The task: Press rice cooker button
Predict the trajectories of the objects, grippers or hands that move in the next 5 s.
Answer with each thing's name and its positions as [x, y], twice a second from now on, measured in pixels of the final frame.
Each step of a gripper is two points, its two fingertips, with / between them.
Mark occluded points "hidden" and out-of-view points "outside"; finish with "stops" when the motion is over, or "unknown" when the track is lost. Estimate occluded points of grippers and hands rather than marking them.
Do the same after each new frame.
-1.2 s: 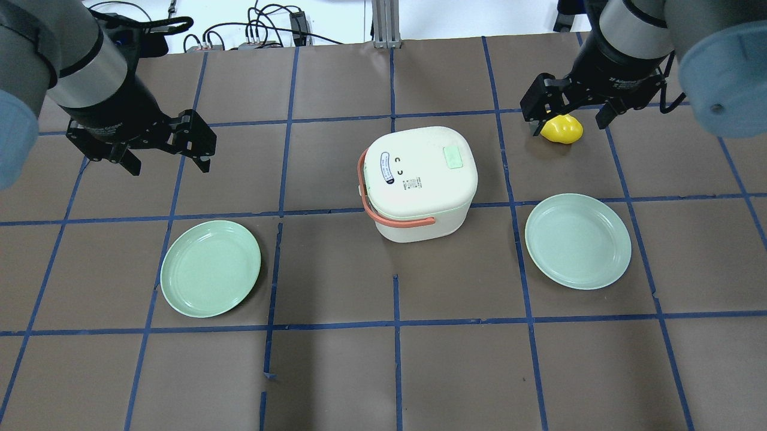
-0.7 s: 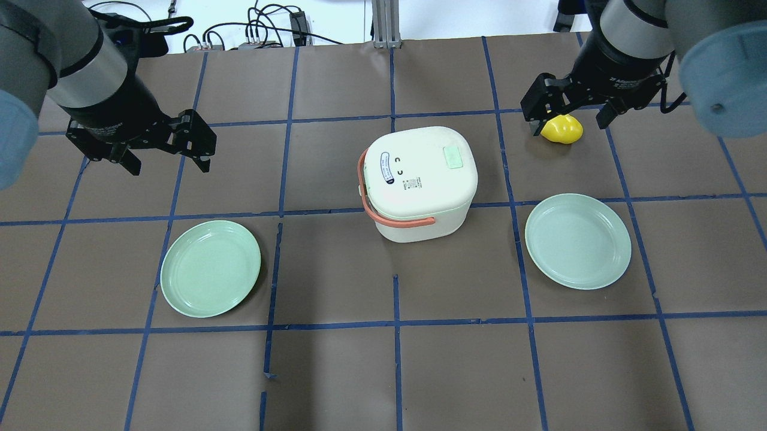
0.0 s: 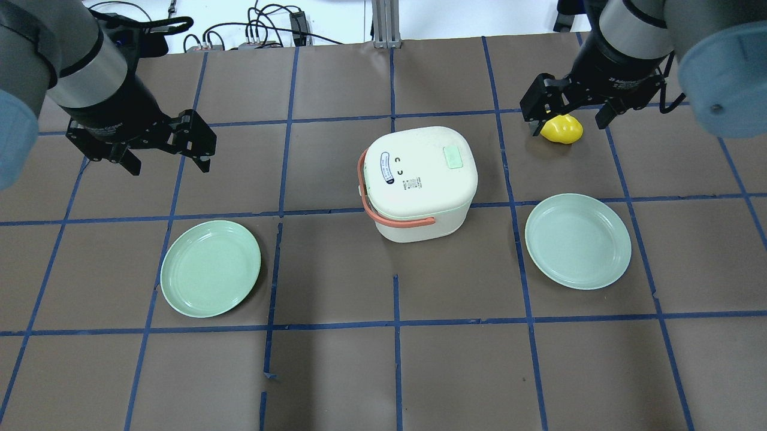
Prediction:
robot's right gripper: [535, 130]/[597, 124] [539, 130]/[588, 126] [554, 117]/[565, 116] [515, 119]/[516, 119] [479, 125]/[479, 125] [468, 121]/[469, 120] [465, 128]/[466, 127] [458, 133]/[460, 133] [457, 138]/[458, 138] [457, 143]/[458, 143] [457, 149]/[458, 148]

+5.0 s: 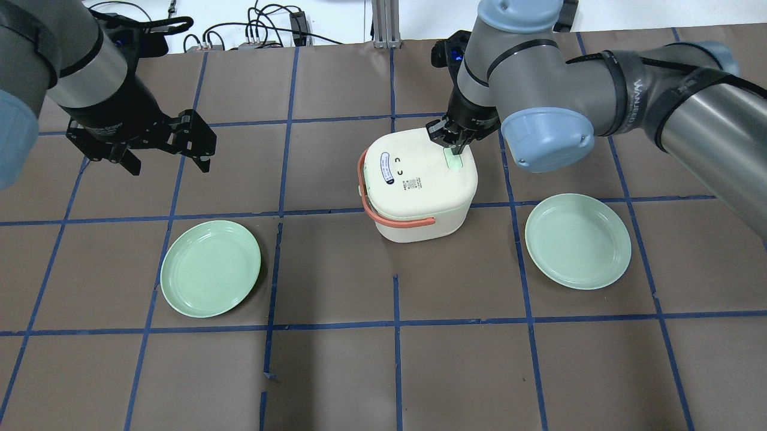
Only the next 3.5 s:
robot's right gripper: [457, 148]/[458, 148] [456, 150]/[457, 150] [459, 141]/[462, 141] [478, 111]/[508, 106] [509, 89]/[565, 83] [522, 92]/[579, 88] [534, 90]/[594, 86] [533, 99]/[593, 94]

